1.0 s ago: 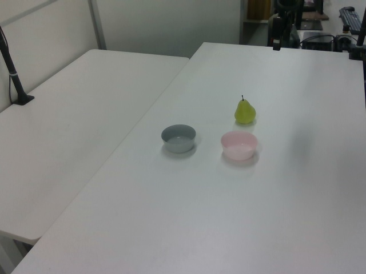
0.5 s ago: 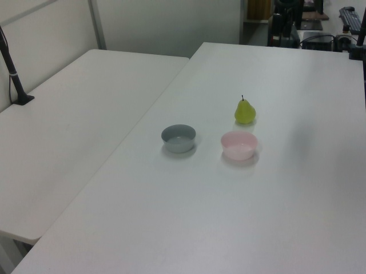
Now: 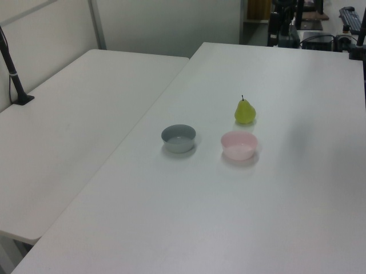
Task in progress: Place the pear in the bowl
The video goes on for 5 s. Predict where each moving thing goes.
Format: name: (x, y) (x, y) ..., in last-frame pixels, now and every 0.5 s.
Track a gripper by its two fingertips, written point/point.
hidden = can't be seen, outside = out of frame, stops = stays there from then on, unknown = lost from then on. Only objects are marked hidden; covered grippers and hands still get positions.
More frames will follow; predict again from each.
green pear: (245, 112) (245, 112) (245, 112) (245, 112) (245, 112) (245, 112) (245, 112) (245, 110) (248, 88) (247, 67) (237, 87)
gripper: (284, 36)/(274, 45) (283, 36)/(273, 45) (275, 43)/(267, 53) (252, 72)/(247, 84) (242, 98)/(239, 111) (247, 104)/(245, 119) (246, 106)/(244, 120) (246, 107)/(244, 119) (249, 85)/(246, 96) (252, 59)/(248, 69) (238, 81)/(237, 93)

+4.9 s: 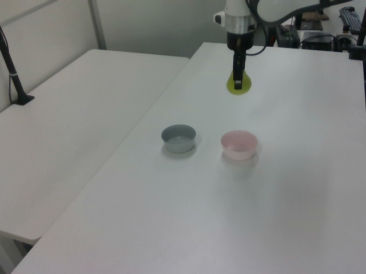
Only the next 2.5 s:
green pear: (238, 82) (234, 104) (233, 128) (234, 140) stops
gripper: (240, 77)/(238, 88) (234, 100)/(234, 113) (233, 122)/(232, 136) (234, 137)/(234, 151) (234, 131)/(232, 148) (239, 94)/(233, 109)

